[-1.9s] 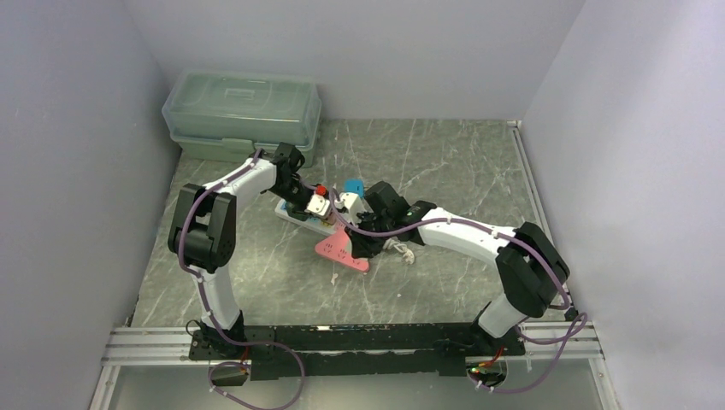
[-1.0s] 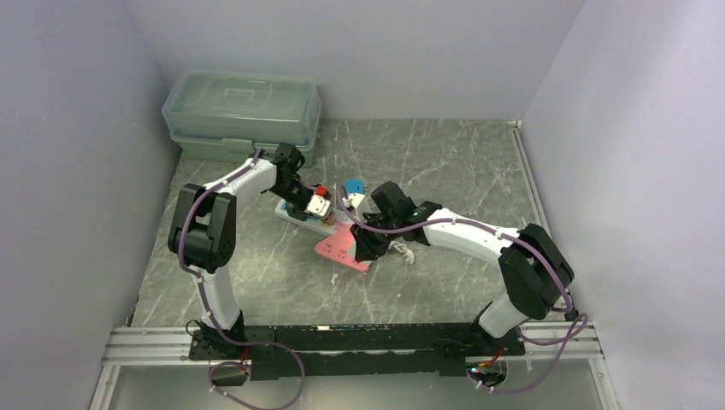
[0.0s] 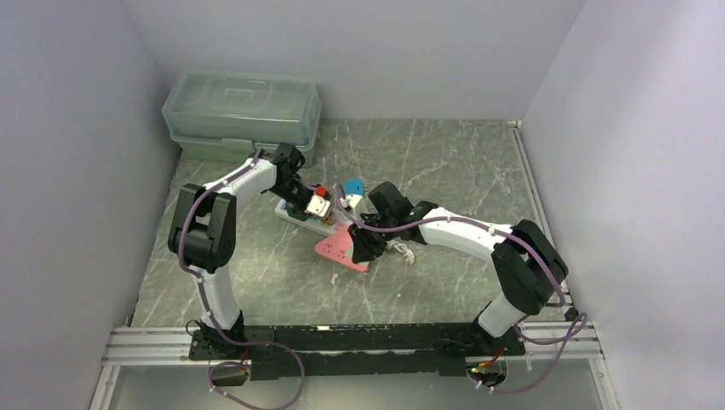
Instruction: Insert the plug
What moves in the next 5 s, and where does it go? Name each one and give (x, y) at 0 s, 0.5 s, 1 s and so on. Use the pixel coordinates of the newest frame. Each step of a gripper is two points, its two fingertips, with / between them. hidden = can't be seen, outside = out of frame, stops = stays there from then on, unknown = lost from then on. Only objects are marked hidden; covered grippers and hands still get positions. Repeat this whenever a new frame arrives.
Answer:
robot's right gripper: (354, 259)/(356, 256) (355, 259)/(357, 255) (355, 259)/(357, 255) (355, 258)/(357, 255) (353, 259)/(355, 256) (355, 257)/(357, 254) (355, 257)/(357, 254) (352, 245)/(359, 234) (357, 240)/(368, 227) (359, 253)/(379, 233) (352, 255)/(372, 236)

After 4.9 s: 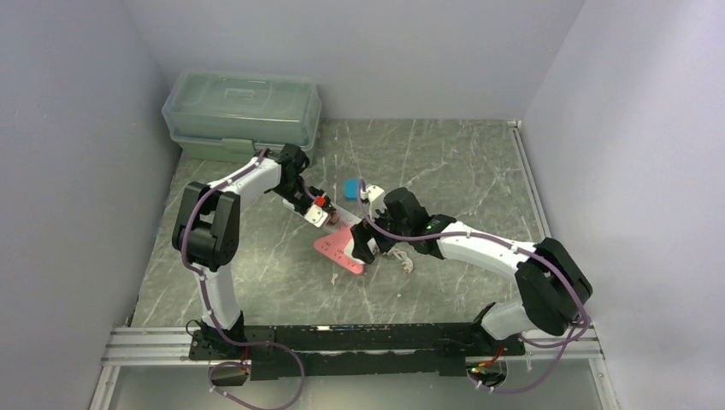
blue plug adapter: (353, 188) (353, 188) (353, 188) (353, 188) (353, 188) (353, 190) (353, 191) (354, 191) (354, 191) (355, 174) (370, 190)
robot's left gripper: (334, 215)/(329, 223) (334, 215)/(329, 222) (334, 215)/(329, 222) (334, 215)/(329, 222) (334, 214)/(329, 222) (337, 213)/(320, 238) (317, 190)/(309, 220) (293, 180)/(298, 211) (281, 172)/(292, 204) (286, 159)/(299, 194) (295, 155)/(305, 194)
robot's right gripper: (353, 254)/(373, 235) (353, 258)/(372, 240) (353, 258)/(371, 241) (354, 257)/(371, 241) (353, 259)/(371, 242) (357, 193)/(382, 180) (351, 190)/(376, 179) (340, 192)/(363, 181) (344, 194)/(363, 185) (338, 161)/(358, 154) (339, 154)/(354, 146)

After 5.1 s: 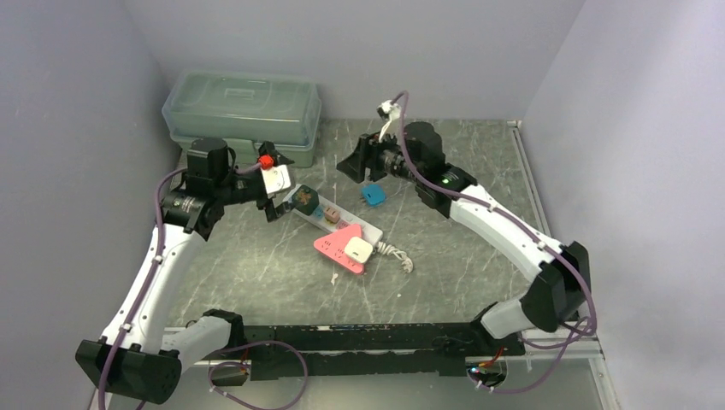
blue plug adapter: (374, 195) (374, 195) (374, 195) (375, 196) (375, 197) (375, 197) (375, 195) (371, 183) (350, 180) (342, 178) (340, 176)
robot's left gripper: (294, 163)/(304, 202) (292, 189)/(299, 226) (292, 194)/(298, 230) (291, 186)/(299, 222) (288, 182)/(297, 218) (288, 182)/(297, 217) (288, 182)/(297, 218) (294, 166)/(304, 202) (317, 149)/(326, 186) (328, 162)/(335, 200) (333, 159)/(343, 197)
robot's right gripper: (338, 165)/(354, 159) (344, 205)/(360, 204) (347, 200)/(370, 200) (371, 173)/(400, 166) (363, 187)/(389, 178) (361, 192)/(385, 184) (364, 192)/(380, 187) (356, 169)/(373, 164) (334, 170)/(351, 164) (326, 169)/(343, 163) (322, 168)/(340, 162)

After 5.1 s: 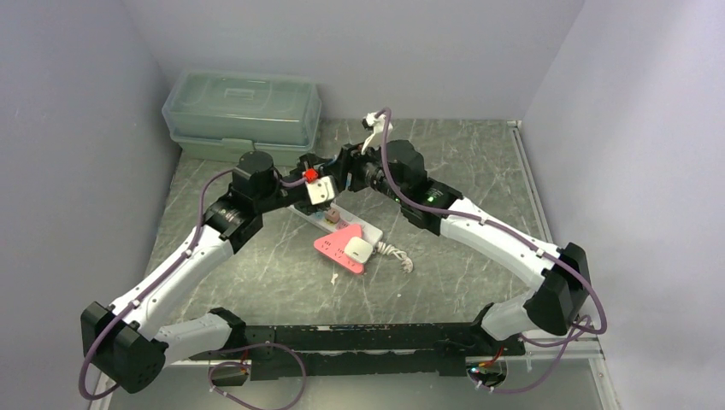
blue plug adapter: (340, 176) (333, 183) (339, 191) (343, 193) (345, 186) (345, 183) (343, 183) (342, 183) (341, 183) (350, 180) (349, 196)
robot's left gripper: (333, 163)/(341, 190) (335, 167)/(340, 194) (339, 184)/(340, 210) (347, 182)/(347, 205) (348, 176)/(348, 200) (347, 171)/(348, 196) (345, 170)/(347, 194) (343, 168)/(345, 192) (344, 169)/(346, 194) (333, 150)/(338, 190) (260, 177)/(281, 207)
robot's right gripper: (322, 169)/(339, 163) (326, 168)/(349, 158) (348, 184)/(355, 164) (336, 199)/(336, 185) (329, 200)/(330, 192) (326, 202)/(328, 191) (331, 193)/(332, 186) (327, 187)/(327, 182) (325, 186)/(325, 182) (335, 185)/(337, 181) (349, 189)/(353, 185)

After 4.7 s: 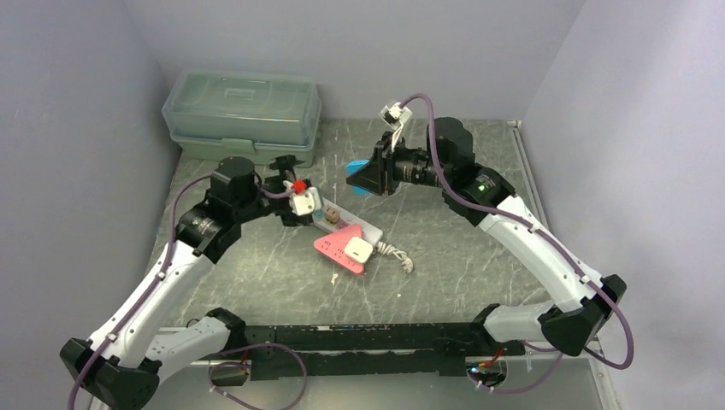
blue plug adapter: (359, 177) (340, 214) hidden hidden hidden (334, 241) stops
robot's left gripper: (303, 162)/(314, 200) (243, 196)/(268, 217) (253, 207)/(271, 214) (273, 199)/(284, 201) (275, 202)/(282, 203) (273, 211)/(281, 213) (271, 214)/(279, 216) stops
robot's right gripper: (348, 179)/(351, 175) (338, 219)/(342, 215) (328, 233)/(332, 228) (325, 236)/(329, 231) (322, 241)/(325, 236) stops

